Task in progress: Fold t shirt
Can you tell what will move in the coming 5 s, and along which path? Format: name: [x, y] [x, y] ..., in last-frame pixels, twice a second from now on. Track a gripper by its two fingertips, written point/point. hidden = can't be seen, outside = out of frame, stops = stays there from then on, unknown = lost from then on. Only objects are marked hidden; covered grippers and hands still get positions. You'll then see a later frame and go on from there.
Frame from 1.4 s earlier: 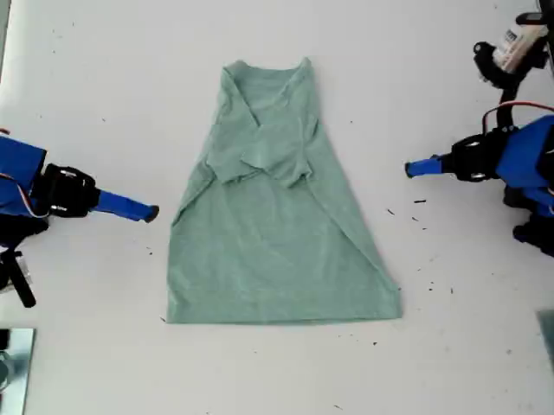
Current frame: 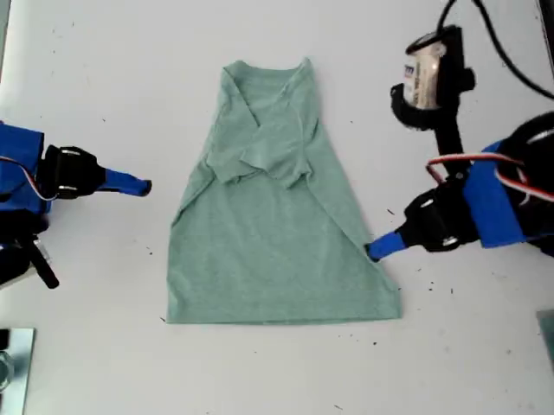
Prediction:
green t-shirt: [276, 214] [282, 216] [289, 218] [292, 220] [287, 217] [282, 214] [278, 212] [278, 212] [278, 212] [278, 212] [269, 211]
robot's left gripper: [149, 195]/[149, 195] [149, 195]/[149, 195] [149, 195]/[149, 195] [148, 197]/[148, 197] [148, 197]/[148, 197] [148, 198]/[148, 198] [149, 198]/[150, 198] [132, 218]/[132, 218] [158, 287]/[176, 289] [193, 299]/[222, 304] [204, 293]/[204, 293]
robot's right gripper: [417, 225]/[383, 239] [408, 253]/[377, 268] [403, 265]/[400, 267] [406, 258]/[406, 258] [330, 264]/[329, 264] [327, 275]/[303, 295] [422, 199]/[419, 201] [433, 185]/[431, 186] [433, 184]/[431, 185] [431, 184]/[429, 184] [428, 185]/[426, 185]

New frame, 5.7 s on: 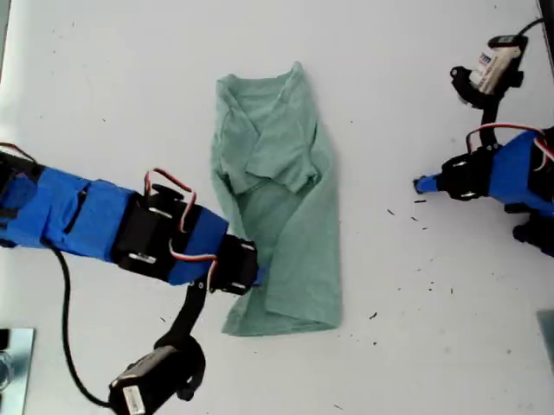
green t-shirt: [276, 206] [284, 198] [285, 198] [285, 198] [285, 198] [284, 199] [283, 199] [283, 197] [285, 185] [287, 173] [288, 165]
robot's left gripper: [257, 282]/[257, 282] [301, 269]/[320, 274] [207, 216]/[211, 216] [157, 211]/[157, 211] [246, 269]/[271, 275] [256, 293]/[279, 302] [257, 314]/[263, 317] [266, 318]/[267, 318] [258, 373]/[258, 374] [282, 209]/[282, 209] [234, 120]/[258, 117]
robot's right gripper: [428, 185]/[425, 185] [428, 185]/[425, 185] [428, 185]/[425, 185] [430, 192]/[425, 194] [385, 226]/[351, 241] [365, 270]/[334, 286] [340, 287]/[331, 292] [338, 299]/[335, 301] [347, 326]/[345, 329] [321, 157]/[318, 159] [370, 75]/[332, 84]

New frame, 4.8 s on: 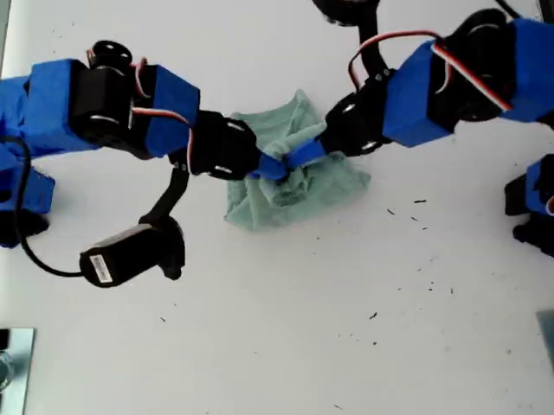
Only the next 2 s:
robot's left gripper: [272, 171]/[282, 173] [158, 105]/[171, 96] [149, 197]/[154, 194] [146, 217]/[152, 215] [146, 217]/[152, 215]
robot's right gripper: [319, 132]/[295, 147] [445, 72]/[416, 68] [438, 156]/[416, 148] [434, 160]/[417, 163] [434, 160]/[418, 164]

